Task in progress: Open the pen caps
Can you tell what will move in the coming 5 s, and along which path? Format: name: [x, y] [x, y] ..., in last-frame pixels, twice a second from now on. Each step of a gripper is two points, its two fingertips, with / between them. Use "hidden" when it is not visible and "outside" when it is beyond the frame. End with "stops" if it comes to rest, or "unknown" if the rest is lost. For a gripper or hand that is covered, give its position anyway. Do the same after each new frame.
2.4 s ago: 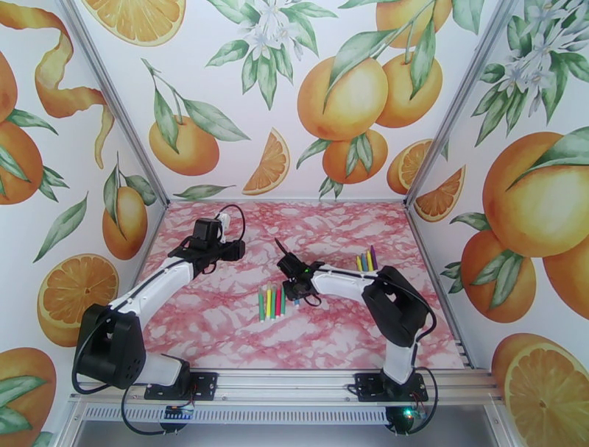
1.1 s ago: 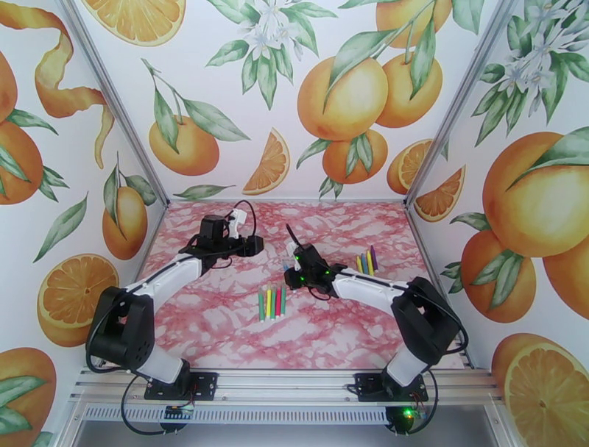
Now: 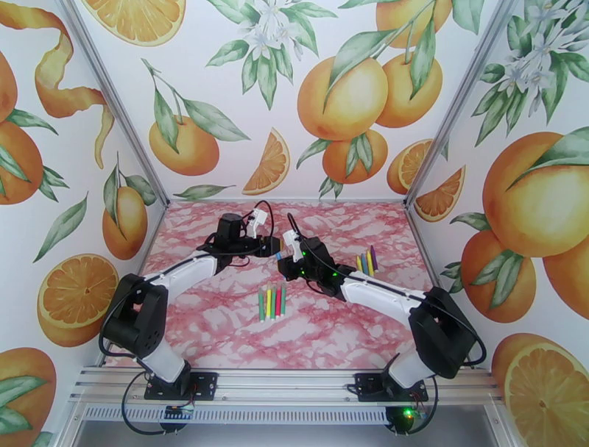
blue pen: [283, 266] [283, 264] [283, 263] [285, 262] [287, 262] [288, 263] [287, 265] [285, 268] [295, 263] [318, 259] [337, 258]
left gripper: [278, 251]/[278, 242] [278, 250]/[278, 241] [279, 249]/[279, 240] [280, 247]/[280, 240] [281, 245]/[281, 240] [282, 245]/[282, 241] [275, 240]/[275, 235] [263, 231]/[262, 226] [254, 240]/[254, 236] [244, 248]/[245, 244] [238, 257]/[240, 254]
right gripper: [281, 269]/[286, 268] [281, 269]/[286, 267] [280, 269]/[285, 267] [282, 269]/[287, 267] [284, 269]/[289, 267] [285, 269]/[291, 268] [285, 272]/[290, 270] [284, 275]/[290, 273] [293, 271]/[299, 269] [316, 266]/[321, 265] [334, 264]/[340, 263]

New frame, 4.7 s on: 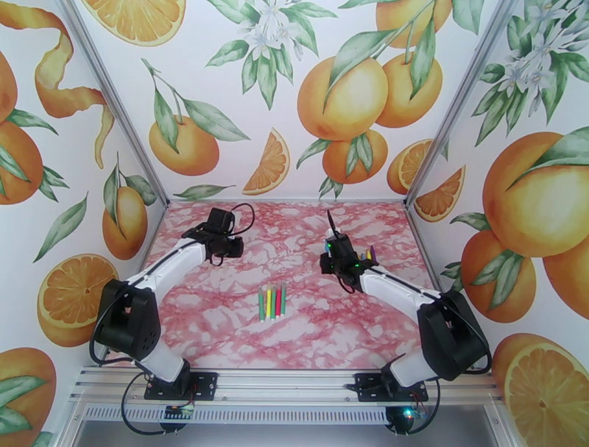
blue pen: [329, 258] [343, 258] [352, 262] [354, 267] stops
left gripper: [240, 251]/[241, 247] [237, 260]/[239, 258] [235, 267]/[238, 267] [233, 269]/[237, 269] [232, 270]/[237, 271] [233, 269]/[240, 269] [240, 266]/[245, 263] [246, 262]/[249, 257] [252, 259]/[253, 252] [254, 256]/[254, 249] [255, 254]/[255, 247]
right gripper: [326, 264]/[331, 263] [340, 264]/[345, 263] [349, 266]/[354, 265] [350, 271]/[356, 270] [350, 273]/[358, 271] [345, 272]/[356, 270] [337, 271]/[347, 268] [329, 269]/[338, 266] [317, 271]/[325, 268] [304, 285]/[311, 281] [288, 297]/[295, 294]

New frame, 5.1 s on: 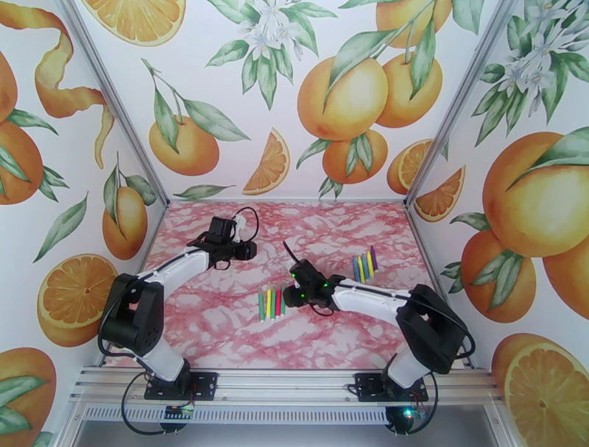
green pen: [283, 300] [283, 300] [286, 298] [288, 297] [289, 295] [291, 293] [302, 270] [299, 268] [297, 265] stops
left gripper: [255, 254]/[255, 246] [254, 256]/[254, 248] [253, 256]/[253, 248] [254, 254]/[254, 247] [255, 252]/[255, 244] [257, 249]/[257, 242] [261, 245]/[261, 237] [270, 245]/[270, 237] [278, 245]/[278, 237] [286, 246]/[286, 237] [287, 245]/[287, 237]
right gripper: [284, 300]/[292, 296] [280, 304]/[287, 303] [283, 303]/[289, 302] [285, 301]/[291, 300] [287, 299]/[293, 298] [289, 297]/[294, 296] [301, 278]/[306, 276] [298, 275]/[304, 273] [296, 272]/[302, 270] [294, 269]/[299, 267] [293, 268]/[298, 266]

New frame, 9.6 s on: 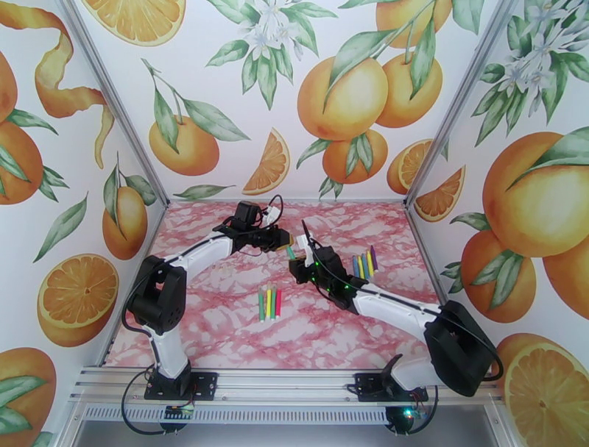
green pen: [294, 261] [295, 277] [297, 283] [304, 273] [316, 263] [325, 263] [333, 266] [340, 269] [345, 271] stops
left gripper: [288, 242]/[288, 237] [273, 226]/[272, 222] [262, 221]/[261, 217] [257, 234]/[257, 230] [252, 247]/[254, 243] [249, 257]/[253, 255] [244, 265]/[248, 264] [241, 268]/[244, 268] stops
right gripper: [294, 269]/[299, 267] [294, 282]/[300, 280] [296, 288]/[301, 285] [303, 280]/[308, 277] [314, 270]/[320, 269] [323, 270]/[329, 269] [331, 272]/[336, 271] [337, 274]/[343, 274] [342, 276]/[348, 276] stops

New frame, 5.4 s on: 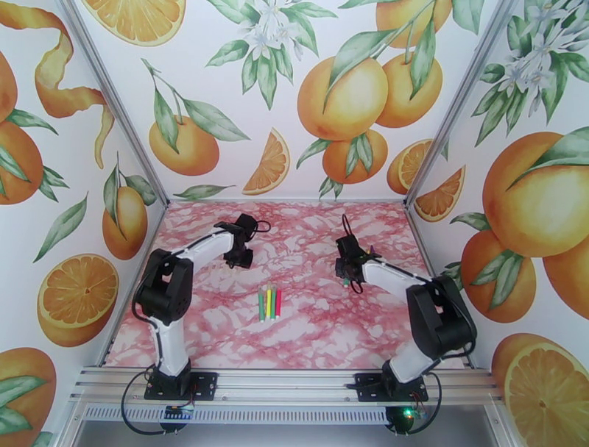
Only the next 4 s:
red pen: [278, 303] [278, 303] [278, 303] [278, 303] [278, 303] [281, 303] [284, 301] [288, 299] [295, 286]
left gripper: [240, 266]/[248, 265] [253, 259]/[256, 252] [249, 253]/[250, 246] [248, 255]/[248, 247] [246, 255]/[247, 247] [246, 255]/[247, 247] [246, 255]/[247, 247] [251, 251]/[251, 244] [261, 248]/[261, 240]
right gripper: [340, 272]/[349, 271] [319, 269]/[328, 265] [294, 280]/[300, 274] [275, 292]/[282, 288] [274, 298]/[282, 295] [277, 301]/[283, 299] [281, 300]/[286, 298] [283, 297]/[289, 295] [291, 283]/[297, 281]

